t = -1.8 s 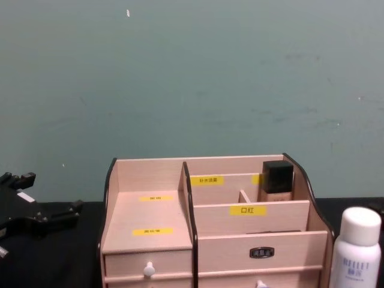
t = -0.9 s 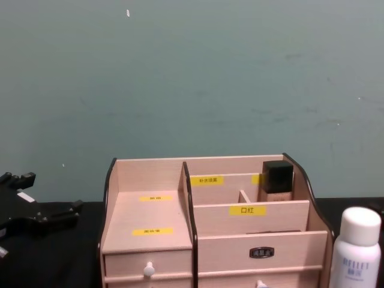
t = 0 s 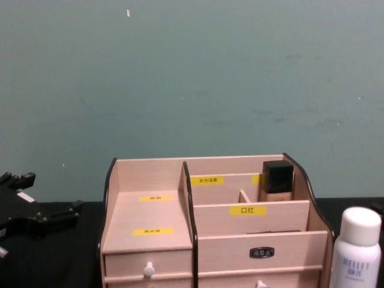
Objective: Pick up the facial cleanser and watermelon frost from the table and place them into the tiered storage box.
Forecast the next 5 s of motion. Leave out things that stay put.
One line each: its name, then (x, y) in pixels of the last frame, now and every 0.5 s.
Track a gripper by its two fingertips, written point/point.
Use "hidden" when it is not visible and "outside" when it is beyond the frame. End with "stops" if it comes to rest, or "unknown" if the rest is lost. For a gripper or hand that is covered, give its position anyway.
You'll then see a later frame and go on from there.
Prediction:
robot's right gripper: (377, 209)/outside outside outside outside outside outside outside/(383, 252) (332, 280)/(365, 246) (320, 274)/(354, 242) (322, 274)/(354, 242) (328, 267)/(348, 247)

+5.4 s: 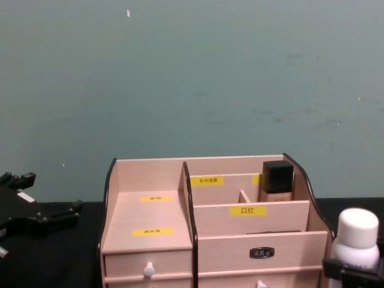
white spray bottle: (353, 272) (352, 231) (313, 166) (253, 141) (227, 134) (224, 139) (224, 150) (224, 160) (219, 168) (212, 176) (213, 177)
robot's right gripper: (329, 266)/(349, 247) (333, 221)/(353, 204) (286, 150)/(308, 135) (227, 129)/(249, 116) (204, 123)/(227, 112) (203, 129)/(226, 118) (200, 135)/(222, 124) (205, 150)/(227, 139) (199, 158)/(220, 148) (193, 165)/(214, 156) (194, 166)/(215, 157)

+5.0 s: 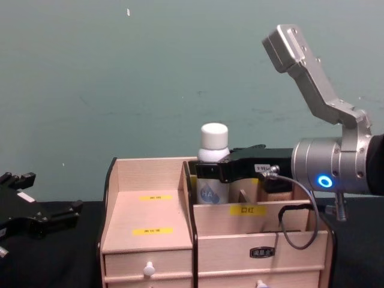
robot's right gripper: (194, 166)/(215, 157) (188, 168)/(221, 154) (193, 160)/(228, 141) (226, 156)/(260, 130) (271, 218)/(301, 176) outside/(327, 256) outside/(321, 282) outside/(301, 287) outside/(291, 281) outside/(281, 282) outside/(279, 287)

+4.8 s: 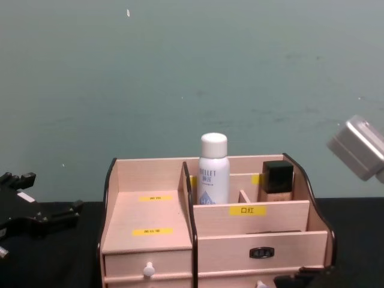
frosted jar with blue lid: hidden hidden hidden hidden (266, 287) (227, 262) (188, 236) (167, 220) (163, 207) (158, 203) (152, 206)
robot's right gripper: outside/(279, 285) outside outside outside outside/(273, 275) (222, 253)/(245, 224) (168, 224)/(194, 196) (147, 215)/(175, 190) (145, 202)/(172, 181) (144, 192)/(171, 173) (136, 199)/(164, 180)

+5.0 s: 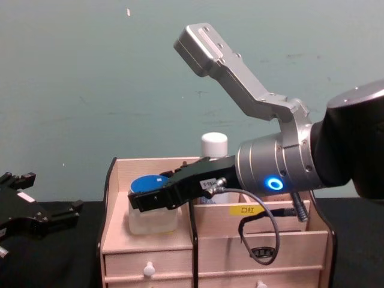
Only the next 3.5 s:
robot's right gripper: (136, 199)/(164, 180) (138, 202)/(166, 181) (136, 192)/(175, 166) (146, 158)/(186, 133) (226, 104)/(269, 82) (322, 104)/(367, 84) (342, 144)/outside (342, 142)/outside

